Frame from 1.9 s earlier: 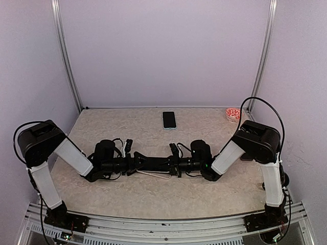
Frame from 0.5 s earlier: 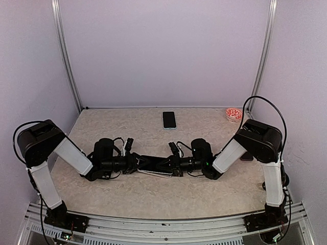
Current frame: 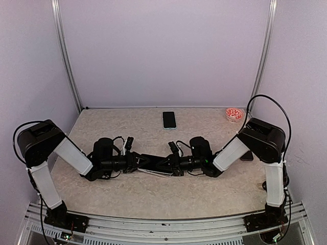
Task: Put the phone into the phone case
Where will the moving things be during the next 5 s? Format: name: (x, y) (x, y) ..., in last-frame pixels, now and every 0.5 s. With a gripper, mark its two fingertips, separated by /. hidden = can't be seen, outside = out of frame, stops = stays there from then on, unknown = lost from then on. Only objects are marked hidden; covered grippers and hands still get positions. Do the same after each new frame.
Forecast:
black smartphone: (155, 164) (155, 164) (155, 163) (155, 161) (155, 158) (155, 153) (156, 152) (157, 153) (159, 154) (161, 155) (162, 155)
pale pink phone case: (155, 166) (155, 165) (155, 165) (155, 163) (155, 159) (155, 154) (156, 153) (157, 154) (159, 155) (161, 155) (162, 156)
robot's left gripper: (147, 163)/(150, 161) (148, 162)/(149, 160) (148, 162)/(149, 161) (148, 160)/(149, 159) (146, 156)/(147, 155) (145, 150)/(146, 149) (146, 149)/(147, 149) (147, 150)/(148, 150) (149, 151)/(149, 151) (152, 151)/(152, 151) (153, 150)/(153, 150)
robot's right gripper: (156, 167)/(159, 170) (156, 166)/(160, 170) (155, 165)/(160, 170) (158, 165)/(164, 170) (167, 158)/(173, 163) (173, 160)/(176, 163) (174, 158)/(174, 159) (175, 160)/(175, 161) (178, 160)/(176, 162) (180, 161)/(177, 163) (184, 162)/(181, 161)

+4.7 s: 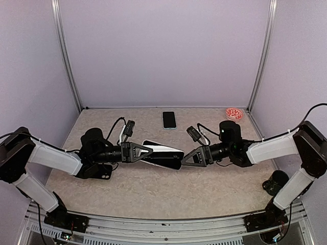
black smartphone: (161, 155) (163, 155) (164, 156) (165, 157) (166, 159) (164, 160) (164, 161) (165, 162) (164, 165) (162, 154) (161, 152)
pale pink phone case: (161, 155) (163, 156) (164, 157) (165, 158) (166, 159) (164, 160) (164, 161) (165, 162) (164, 165) (162, 154) (161, 152)
robot's left gripper: (152, 151)/(152, 151) (154, 152)/(154, 151) (155, 152)/(155, 152) (156, 152)/(155, 152) (156, 153)/(156, 153) (157, 153)/(157, 153) (157, 152)/(158, 152) (158, 153)/(158, 152) (158, 155)/(158, 155) (154, 143)/(154, 143) (153, 143)/(154, 143)
robot's right gripper: (182, 162)/(180, 162) (184, 162)/(183, 160) (186, 158)/(182, 156) (186, 158)/(182, 157) (185, 160)/(183, 159) (182, 161)/(181, 161) (181, 162)/(181, 162) (183, 159)/(182, 159) (184, 163)/(182, 161) (182, 159)/(180, 159) (175, 161)/(175, 162)

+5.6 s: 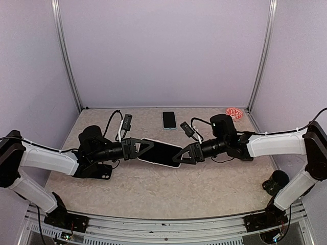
black smartphone: (160, 153) (160, 156) (162, 157) (163, 160) (164, 162) (164, 162) (165, 160) stops
pale pink phone case: (160, 153) (160, 156) (162, 157) (163, 160) (164, 162) (164, 162) (165, 160) stops
robot's left gripper: (152, 144)/(153, 144) (153, 148)/(153, 148) (156, 147)/(157, 147) (157, 151)/(158, 151) (158, 153)/(159, 153) (158, 153)/(159, 153) (155, 145)/(160, 144) (134, 134)/(140, 130) (148, 135)/(156, 132) (155, 146)/(160, 146) (159, 147)/(160, 147)
robot's right gripper: (173, 160)/(176, 158) (192, 165)/(198, 148) (185, 172)/(191, 148) (168, 179)/(174, 154) (162, 178)/(170, 154) (162, 174)/(169, 156) (163, 173)/(171, 155) (164, 168)/(174, 152) (162, 171)/(171, 155) (164, 171)/(172, 154) (166, 171)/(175, 155)

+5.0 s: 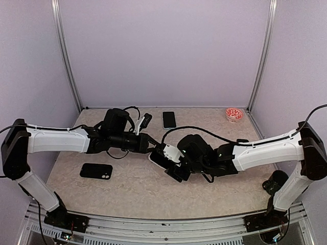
black smartphone: (168, 160) (166, 156) (171, 143) (174, 136) (172, 139) stops
pale pink phone case: (168, 160) (166, 156) (171, 143) (174, 137) (172, 140) stops
robot's left gripper: (159, 147)/(160, 147) (147, 145)/(156, 144) (124, 138)/(134, 135) (122, 139)/(131, 136) (121, 138)/(130, 135) (121, 138)/(130, 134) (120, 140)/(129, 136) stops
robot's right gripper: (166, 171)/(175, 155) (164, 167)/(174, 152) (167, 149)/(181, 140) (168, 139)/(183, 135) (165, 140)/(180, 139) stops

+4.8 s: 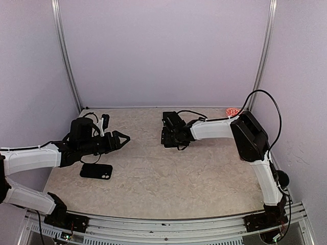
black smartphone: (171, 137) (171, 137) (171, 137) (171, 137) (171, 138) (172, 142) stops
pale pink phone case: (171, 138) (171, 138) (171, 138) (171, 138) (171, 139) (172, 143) stops
robot's left gripper: (120, 142)/(129, 138) (120, 142)/(129, 138) (120, 142)/(129, 138) (120, 142)/(129, 138) (120, 143)/(129, 139) (119, 144)/(128, 140) (119, 144)/(128, 140) (116, 144)/(127, 139) (107, 148)/(121, 140) (94, 152)/(108, 142) (90, 157)/(104, 147)
robot's right gripper: (164, 139)/(181, 140) (164, 139)/(181, 141) (161, 138)/(179, 140) (160, 138)/(178, 139) (164, 139)/(178, 140) (166, 145)/(180, 146) (164, 146)/(183, 146) (175, 138)/(194, 133) (183, 158)/(194, 153) (181, 156)/(191, 151) (176, 148)/(190, 140)

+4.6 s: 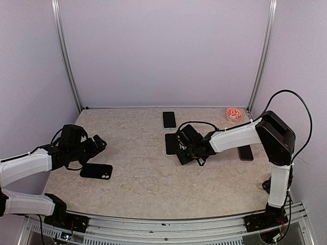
black phone case: (96, 171) (96, 171) (96, 171) (96, 171) (97, 171) (106, 169) hidden hidden (160, 188) (160, 188) (164, 188)
robot's left gripper: (91, 154)/(105, 143) (93, 159)/(108, 151) (110, 165)/(124, 163) (109, 171)/(119, 170) (111, 171)/(113, 171) (128, 169)/(129, 169) (164, 187)/(165, 187) (166, 196)/(168, 199) (147, 186)/(153, 193) (139, 179)/(145, 182) (149, 177)/(154, 180)
robot's right gripper: (180, 157)/(192, 151) (180, 146)/(194, 139) (190, 147)/(205, 140) (195, 142)/(210, 135) (195, 142)/(210, 135) (196, 140)/(211, 133) (199, 138)/(214, 131) (199, 138)/(214, 132) (194, 156)/(206, 149) (189, 176)/(197, 170) (187, 188)/(191, 183)

